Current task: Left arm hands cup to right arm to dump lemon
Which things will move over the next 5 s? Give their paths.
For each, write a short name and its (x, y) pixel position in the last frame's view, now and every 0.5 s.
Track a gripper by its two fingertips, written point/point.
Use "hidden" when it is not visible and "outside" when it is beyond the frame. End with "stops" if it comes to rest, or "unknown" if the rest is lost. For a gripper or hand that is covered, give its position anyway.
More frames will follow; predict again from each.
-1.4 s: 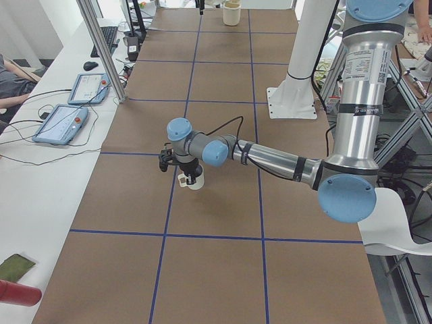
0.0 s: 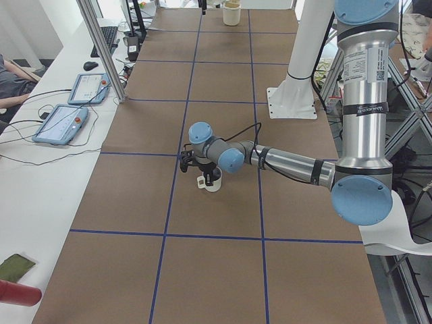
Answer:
robot's left gripper: (211, 184)/(211, 176) (204, 184)/(207, 166) (185, 207)/(191, 187) (178, 222)/(184, 200) (166, 233)/(174, 210) (167, 237)/(174, 213) (167, 237)/(175, 214) (168, 237)/(175, 214) (167, 236)/(174, 213) (167, 236)/(175, 213) (171, 238)/(178, 214)
robot's right gripper: (204, 15)/(200, 9) (204, 14)/(201, 8) (210, 7)/(209, 1) (217, 4)/outside (216, 6)/(215, 1) (210, 6)/(210, 0) (206, 6)/(206, 0) (205, 6)/(205, 1) (208, 6)/(208, 1) stops

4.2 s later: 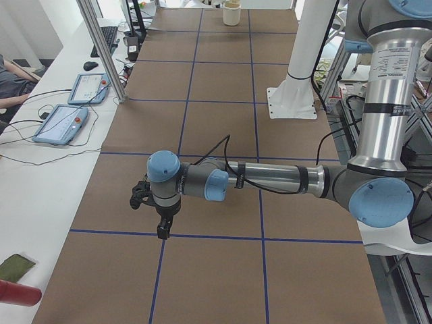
robot's left gripper: (166, 235)/(174, 212) (167, 236)/(175, 213) (176, 239)/(183, 215) (179, 240)/(186, 216) (180, 241)/(186, 217) (180, 241)/(186, 217) (180, 241)/(186, 217) (180, 241)/(186, 217) (180, 241)/(186, 217) (180, 242)/(186, 218) (181, 245)/(186, 221)

